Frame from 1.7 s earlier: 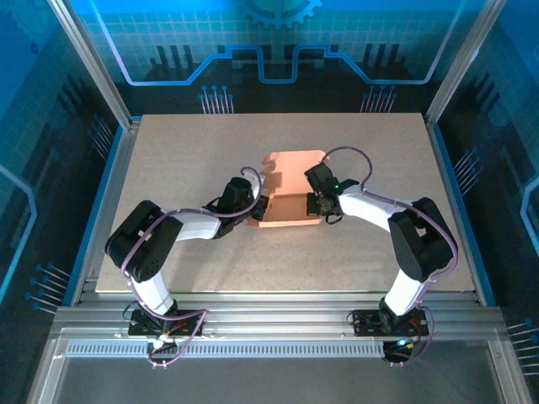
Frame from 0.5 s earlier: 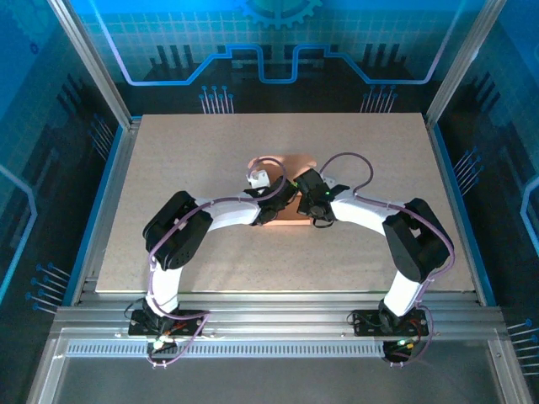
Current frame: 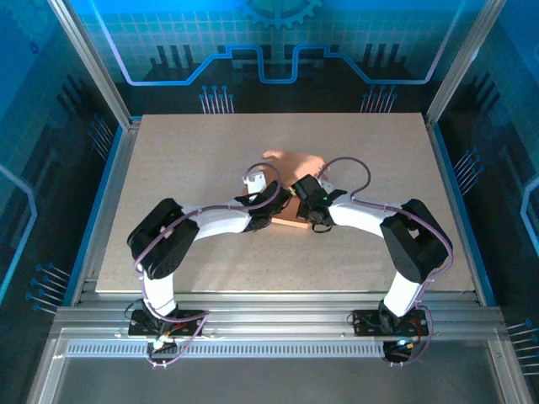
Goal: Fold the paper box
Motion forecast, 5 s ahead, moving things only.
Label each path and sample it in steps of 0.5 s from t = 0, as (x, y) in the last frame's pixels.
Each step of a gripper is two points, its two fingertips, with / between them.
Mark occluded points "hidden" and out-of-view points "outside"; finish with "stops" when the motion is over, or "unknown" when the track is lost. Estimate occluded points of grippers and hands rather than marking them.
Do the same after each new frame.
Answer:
pink paper box: (287, 189) (288, 187) (288, 187) (286, 186) (285, 187) (283, 186) (282, 186) (280, 188) (280, 189) (284, 185) (293, 179)
robot's left gripper: (255, 200)/(267, 197) (235, 193)/(263, 182) (232, 214)/(248, 198) (241, 220)/(251, 209) (243, 215)/(250, 208) (248, 210)/(254, 206) (254, 210)/(259, 209) (259, 216)/(262, 217) (259, 217)/(264, 218) (243, 182)/(263, 184) (195, 200)/(212, 185)
robot's right gripper: (311, 211)/(312, 211) (312, 210)/(312, 210) (310, 209)/(310, 209) (307, 209)/(308, 209) (306, 209)/(306, 209) (303, 208)/(304, 208) (302, 208)/(303, 208) (302, 208)/(302, 208) (302, 208)/(302, 208) (306, 205)/(307, 205) (316, 197)/(316, 197)

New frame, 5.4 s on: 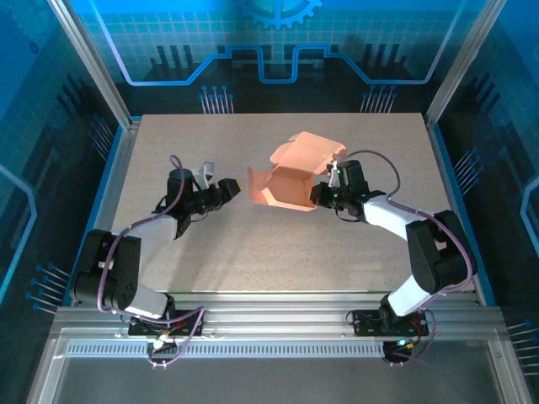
robot's left gripper: (234, 192)/(241, 186) (250, 189)/(256, 185) (259, 191)/(264, 188) (262, 193)/(268, 190) (265, 195)/(271, 191) (253, 191)/(264, 188) (237, 196)/(243, 189) (248, 193)/(252, 186) (257, 191)/(261, 186) (262, 194)/(266, 190) (263, 200)/(268, 196)

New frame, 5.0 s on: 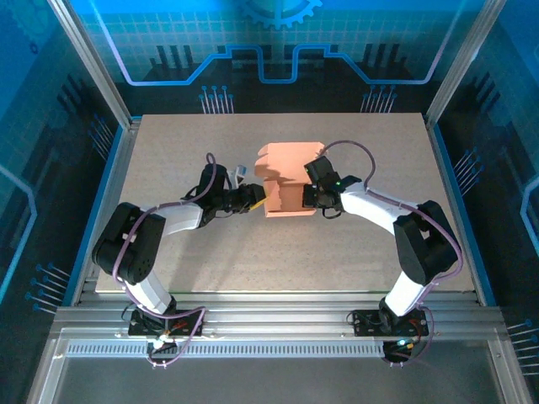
pink paper box: (290, 178) (287, 181) (286, 186) (286, 188) (284, 189) (282, 189) (282, 189) (281, 188) (279, 187) stops
robot's left gripper: (263, 200)/(268, 196) (264, 203)/(269, 200) (262, 210)/(268, 208) (262, 210)/(265, 209) (260, 210)/(262, 210) (257, 210)/(260, 210) (257, 211)/(261, 210) (257, 214)/(259, 214) (253, 214)/(255, 213) (249, 210)/(251, 210) (245, 214)/(254, 213)
robot's right gripper: (312, 197)/(312, 197) (312, 200)/(312, 200) (309, 206)/(310, 207) (308, 208)/(309, 208) (306, 212)/(306, 212) (305, 212)/(305, 212) (304, 213)/(304, 213) (303, 211)/(304, 211) (302, 211)/(302, 211) stops

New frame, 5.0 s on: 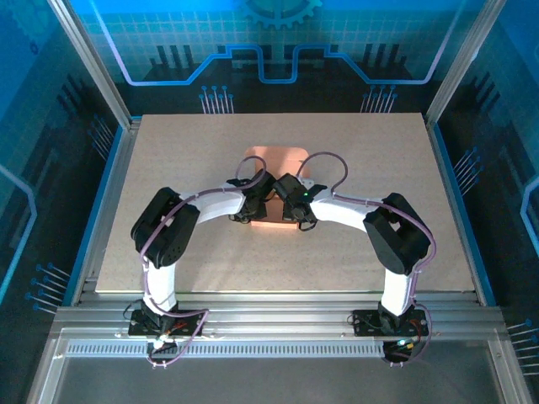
pink paper box: (275, 186) (275, 186) (275, 186) (275, 187) (277, 187) (276, 187) (278, 187) (281, 187) (284, 187) stops
robot's left gripper: (244, 214)/(254, 213) (239, 211)/(263, 206) (241, 207)/(254, 204) (240, 212)/(254, 209) (240, 211)/(255, 208) (237, 212)/(252, 209) (236, 212)/(251, 208) (231, 211)/(245, 206) (232, 209)/(246, 205) (231, 209)/(249, 204) (227, 180)/(253, 177)
robot's right gripper: (298, 211)/(299, 211) (296, 210)/(297, 210) (296, 210)/(296, 210) (296, 210)/(299, 210) (295, 208)/(303, 209) (298, 209)/(299, 209) (303, 206)/(303, 206) (307, 204)/(308, 204) (307, 203)/(317, 200) (305, 205)/(322, 202) (307, 183)/(326, 174)

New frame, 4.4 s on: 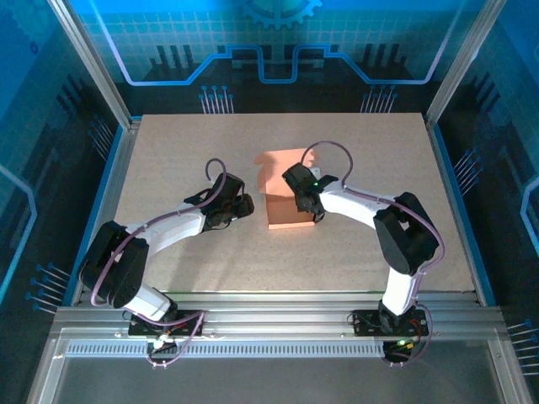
robot's left gripper: (232, 209)/(247, 205) (225, 193)/(251, 188) (241, 150)/(262, 156) (258, 161)/(266, 164) (259, 169)/(264, 171) (259, 169)/(264, 171) (265, 171)/(265, 171) (267, 174)/(267, 174) (267, 174)/(267, 174) (265, 174)/(266, 174) (267, 166)/(267, 166)
robot's right gripper: (307, 201)/(322, 199) (304, 189)/(323, 182) (318, 159)/(334, 149) (316, 163)/(329, 153) (316, 163)/(329, 154) (316, 163)/(329, 154) (318, 162)/(332, 153) (312, 173)/(320, 165) (313, 177)/(317, 173) (315, 179)/(315, 178) (317, 167)/(318, 167)

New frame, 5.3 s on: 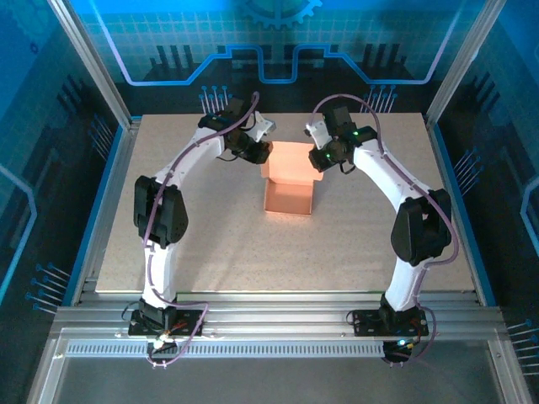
pink paper box: (290, 177) (289, 180) (288, 179) (287, 179) (285, 181) (287, 187) (286, 193) (286, 196) (286, 202) (285, 206) (286, 206)
robot's left gripper: (266, 158)/(266, 159) (264, 161)/(264, 161) (264, 161)/(264, 161) (262, 158)/(262, 158) (262, 164)/(263, 164) (266, 171)/(266, 171) (265, 176)/(265, 176) (267, 180)/(267, 180) (265, 189)/(266, 189) (264, 191)/(264, 192) (264, 196)/(264, 196)
robot's right gripper: (314, 161)/(317, 159) (315, 167)/(317, 166) (315, 167)/(315, 167) (310, 165)/(311, 165) (310, 168)/(310, 168) (312, 175)/(313, 175) (311, 184)/(311, 184) (312, 186)/(313, 186) (311, 190)/(312, 190) (310, 195)/(310, 195) (309, 200)/(310, 200)

